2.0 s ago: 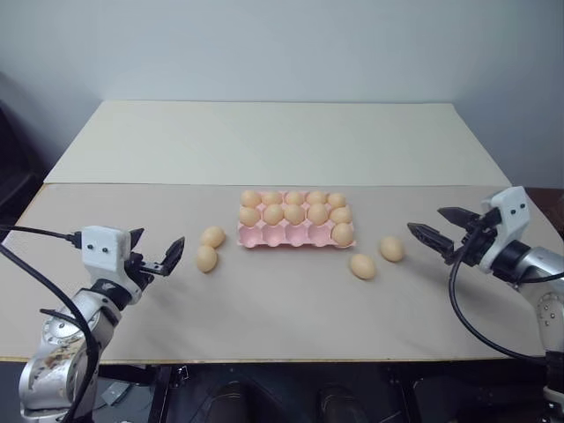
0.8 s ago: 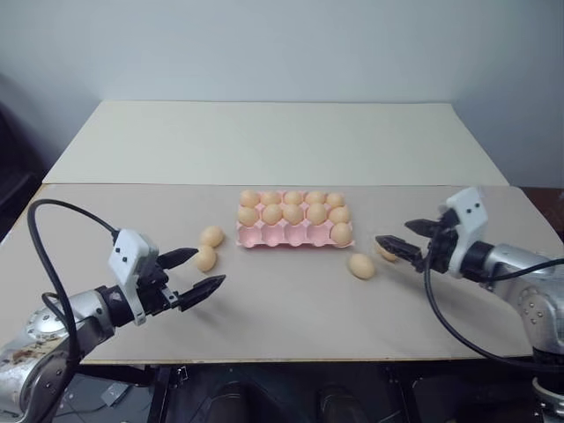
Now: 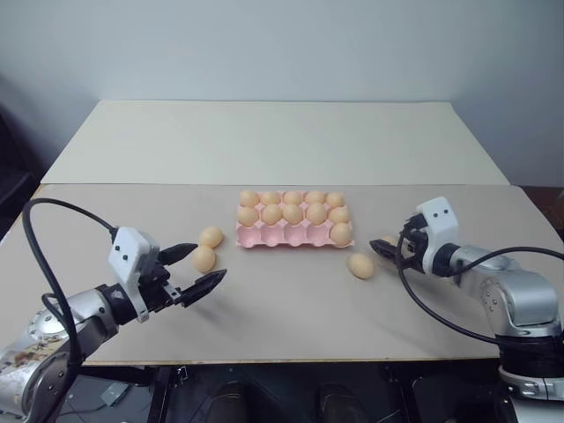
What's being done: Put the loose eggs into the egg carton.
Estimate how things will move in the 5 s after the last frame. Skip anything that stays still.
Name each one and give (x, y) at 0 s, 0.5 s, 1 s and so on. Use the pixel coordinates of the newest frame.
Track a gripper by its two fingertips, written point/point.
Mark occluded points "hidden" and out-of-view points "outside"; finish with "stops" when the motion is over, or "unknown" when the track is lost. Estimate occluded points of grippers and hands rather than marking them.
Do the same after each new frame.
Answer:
brown egg: (391, 249) (391, 247) (386, 237) (344, 229) (322, 229) (316, 228) (319, 230) stops
left gripper: (198, 245)/(227, 270) (196, 241)/(226, 265) (193, 236)/(223, 261) (170, 239)/(203, 262) (172, 236)/(206, 260) (175, 237)/(210, 260) (203, 227)/(234, 260) (238, 236)/(262, 275) (218, 238)/(239, 275) (223, 236)/(245, 274) (224, 237)/(248, 274)
right gripper: (398, 231)/(369, 242) (395, 235)/(368, 247) (393, 230)/(373, 240) (350, 222)/(330, 238) (329, 222)/(310, 236) (324, 220)/(304, 236) (331, 214)/(309, 236) (397, 228)/(372, 252) (452, 236)/(426, 263) (400, 237)/(373, 262) (368, 247)/(342, 268)

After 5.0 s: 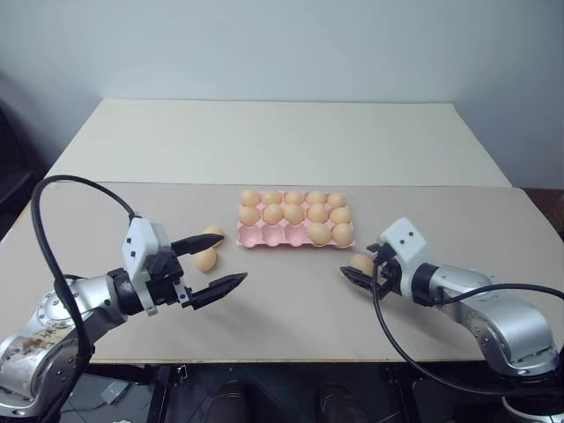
brown egg: (362, 266) (359, 267) (319, 235) (296, 223) (292, 229) (292, 231) (293, 232) (293, 232) (294, 232) (296, 232) (299, 233)
left gripper: (224, 237)/(248, 274) (222, 234)/(245, 270) (199, 236)/(228, 269) (187, 234)/(221, 263) (191, 233)/(225, 262) (174, 231)/(210, 253) (150, 244)/(191, 255) (145, 246)/(187, 254) (154, 247)/(193, 254) (165, 249)/(199, 253) (177, 251)/(205, 253)
right gripper: (367, 248)/(340, 269) (364, 255)/(345, 269) (323, 224)/(305, 239) (299, 210)/(281, 227) (291, 214)/(273, 234) (310, 185)/(290, 216) (399, 186)/(384, 223) (434, 197)/(420, 232) (433, 202)/(418, 236) (430, 202)/(414, 236) (428, 201)/(410, 235)

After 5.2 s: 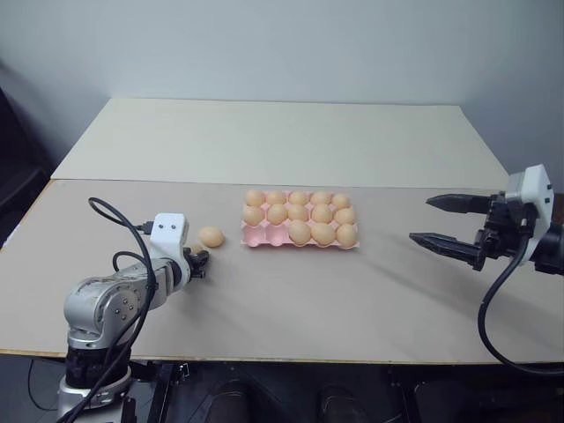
brown egg: (195, 256) (217, 218) (260, 214) (273, 220) (278, 227) (275, 228) (270, 226) stops
left gripper: (182, 251)/(207, 253) (208, 211)/(235, 219) (251, 206)/(276, 214) (263, 214)/(288, 221) (266, 222)/(292, 229) (256, 211)/(286, 223) (227, 196)/(261, 211) (142, 207)/(184, 220) (118, 237)/(159, 250) (151, 233)/(188, 243) (175, 232)/(207, 241)
right gripper: (426, 201)/(409, 235) (415, 199)/(402, 237) (403, 199)/(393, 240) (403, 201)/(393, 242) (405, 200)/(394, 240) (404, 199)/(392, 239) (401, 200)/(389, 239) (394, 201)/(384, 238) stops

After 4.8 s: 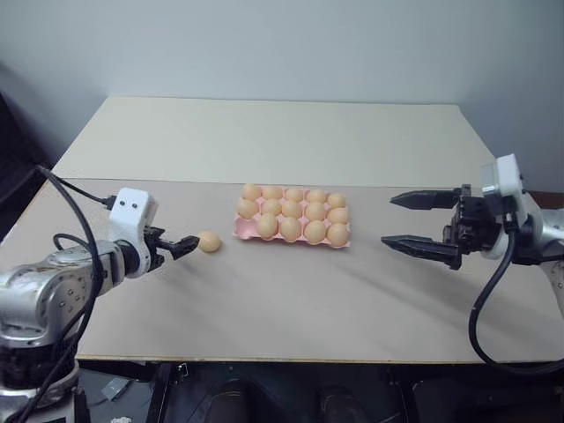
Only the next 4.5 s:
brown egg: (208, 241) (208, 241) (209, 241) (210, 241) (204, 241) (226, 215) (233, 219) (240, 223) (245, 226) (244, 226)
left gripper: (165, 230)/(199, 239) (189, 234)/(219, 243) (202, 234)/(233, 244) (204, 234)/(231, 242) (195, 235)/(222, 241) (217, 208)/(245, 217) (223, 209)/(252, 218) (229, 209)/(258, 220) (227, 210)/(259, 222) (189, 189)/(223, 204)
right gripper: (390, 201)/(381, 239) (390, 199)/(381, 237) (391, 200)/(382, 238) (391, 200)/(382, 238) (391, 200)/(381, 239) (389, 193)/(381, 234) (390, 193)/(381, 234) (391, 194)/(381, 235) (391, 195)/(382, 235) (396, 192)/(385, 228)

